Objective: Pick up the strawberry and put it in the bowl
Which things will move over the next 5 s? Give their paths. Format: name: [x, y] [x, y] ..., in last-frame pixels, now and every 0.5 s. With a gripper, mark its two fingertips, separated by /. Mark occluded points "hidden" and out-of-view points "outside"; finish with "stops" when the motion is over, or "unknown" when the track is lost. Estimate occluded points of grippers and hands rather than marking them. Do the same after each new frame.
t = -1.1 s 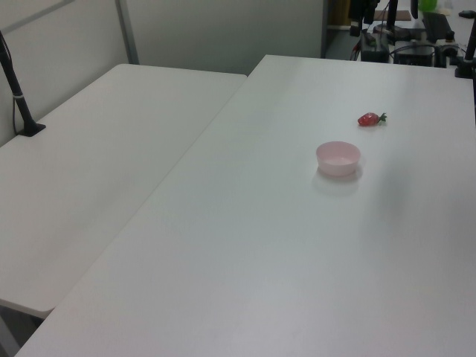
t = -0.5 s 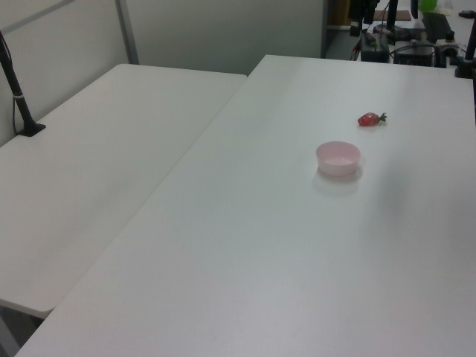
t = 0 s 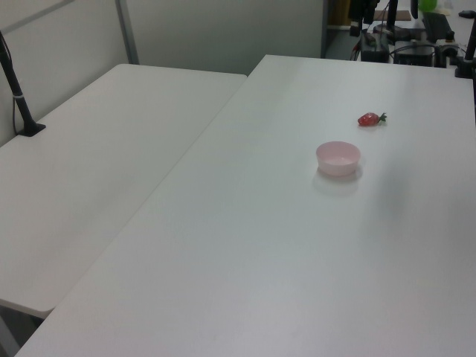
red strawberry: [370, 119] [370, 119] [370, 119] [370, 119] [370, 119] [370, 119] [370, 119] [367, 120] [359, 121] [341, 134] [335, 155]
gripper: [367, 25]/[355, 37] [367, 25]/[355, 37] [366, 23]/[360, 36] [375, 35]/[379, 48] [373, 80]/[379, 93] [368, 104]/[373, 119] [370, 114]/[374, 124] [369, 117]/[372, 123] [364, 112]/[367, 118] [342, 134]/[345, 141] [333, 145]/[335, 157]

